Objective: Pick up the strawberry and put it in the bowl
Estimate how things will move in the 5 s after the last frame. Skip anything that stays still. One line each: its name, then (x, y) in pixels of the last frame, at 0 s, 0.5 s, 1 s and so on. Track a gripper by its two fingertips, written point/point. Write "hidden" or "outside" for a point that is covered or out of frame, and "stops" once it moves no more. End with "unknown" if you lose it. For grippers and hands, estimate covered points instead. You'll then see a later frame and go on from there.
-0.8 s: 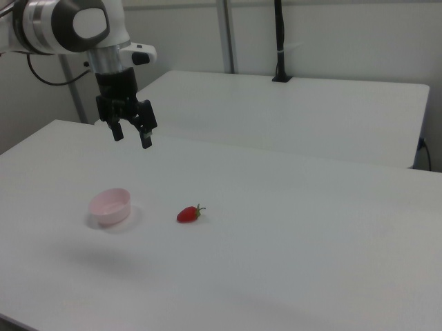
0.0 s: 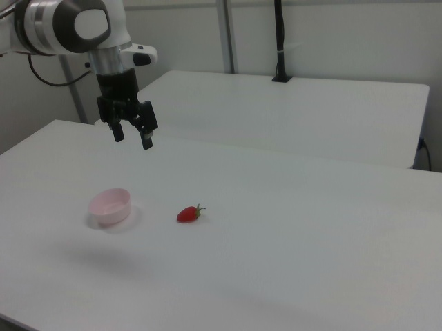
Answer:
red strawberry: (189, 214) (189, 214) (189, 214) (189, 214) (188, 213) (158, 202) (116, 187) (115, 202) (115, 210) stops
black robot gripper: (119, 140)/(148, 148) (147, 157)/(169, 168) (174, 174)/(190, 188) (186, 189)/(197, 202) (188, 203)/(195, 213) (159, 198)/(166, 206) (114, 183)/(124, 189) (106, 194)/(119, 198) (105, 185)/(122, 189) (108, 163)/(131, 166) (111, 141)/(140, 145)

